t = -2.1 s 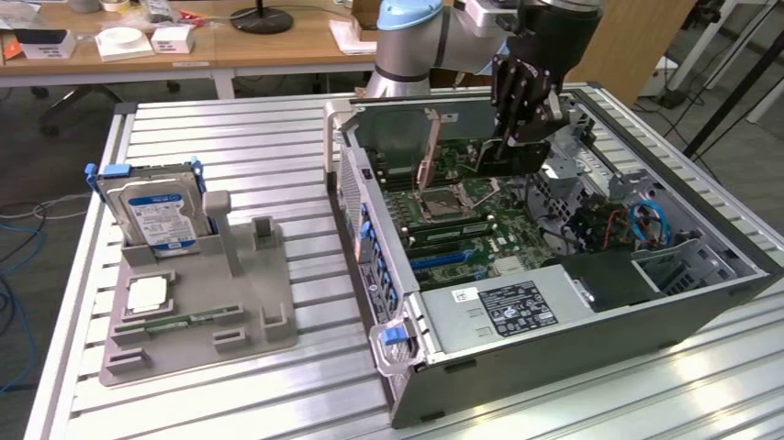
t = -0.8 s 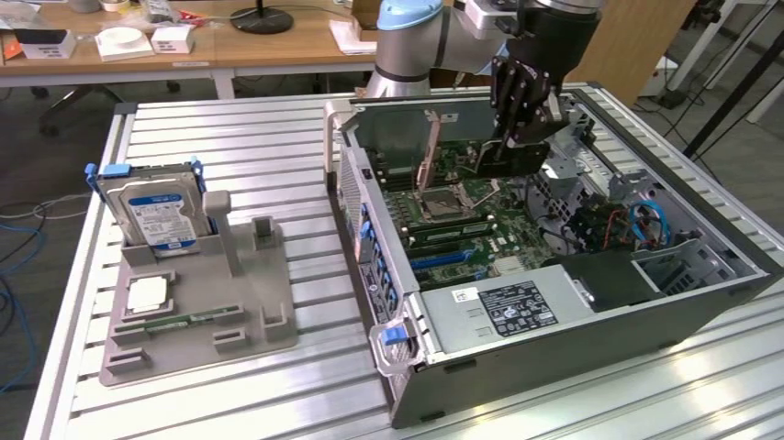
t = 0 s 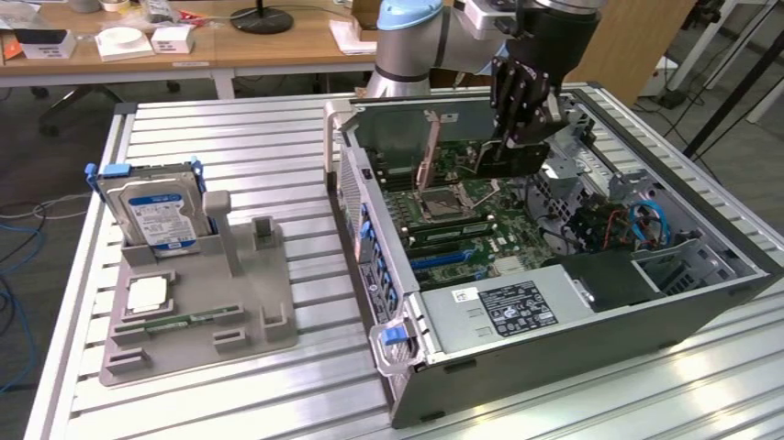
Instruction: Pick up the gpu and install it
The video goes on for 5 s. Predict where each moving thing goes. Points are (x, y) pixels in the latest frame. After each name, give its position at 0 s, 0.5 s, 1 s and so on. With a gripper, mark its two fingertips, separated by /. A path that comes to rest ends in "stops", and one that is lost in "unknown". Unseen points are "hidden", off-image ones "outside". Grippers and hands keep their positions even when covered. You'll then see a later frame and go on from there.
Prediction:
graphics card with black heatsink: (486, 158) (486, 158) (486, 159) (485, 161) (483, 166) (483, 166) (483, 167) (483, 169) (479, 174) (476, 179) (473, 183)
gripper: (497, 151)/(502, 160) (497, 151)/(502, 160) (497, 151)/(502, 160) (496, 154)/(501, 163) (496, 159)/(501, 167) (495, 159)/(501, 168) (495, 159)/(501, 168) (495, 161)/(500, 169) (494, 166)/(499, 174) (490, 172)/(495, 181) (486, 177)/(490, 186)

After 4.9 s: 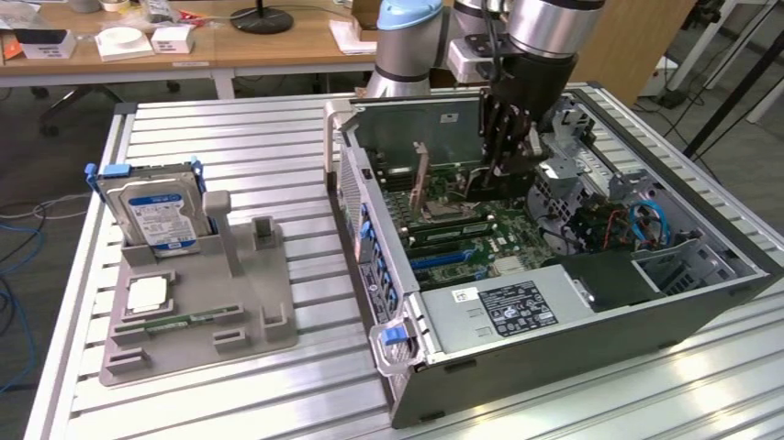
graphics card with black heatsink: (473, 183) (473, 183) (474, 185) (475, 187) (477, 189) (478, 193) (476, 198) (472, 205) (469, 209) stops
gripper: (486, 176)/(491, 185) (485, 177)/(490, 186) (486, 179)/(491, 187) (486, 180)/(491, 189) (486, 180)/(491, 189) (488, 184)/(493, 193) (489, 191)/(495, 201) (486, 197)/(491, 207) (483, 201)/(488, 211) stops

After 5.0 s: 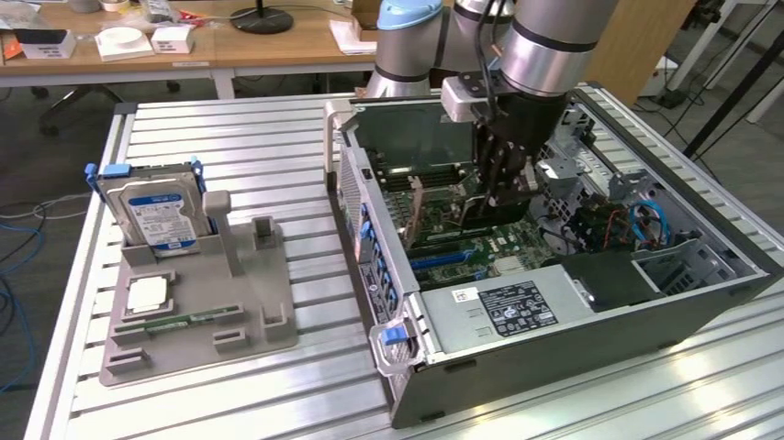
graphics card with black heatsink: (468, 213) (463, 219) (457, 224) (451, 229) (448, 231) (446, 233) (444, 235) (443, 237) stops
gripper: (481, 204)/(486, 214) (477, 210)/(482, 219) (471, 215)/(476, 224) (465, 220)/(469, 230) (460, 224)/(464, 233) (458, 226)/(463, 235) (455, 228)/(459, 237) stops

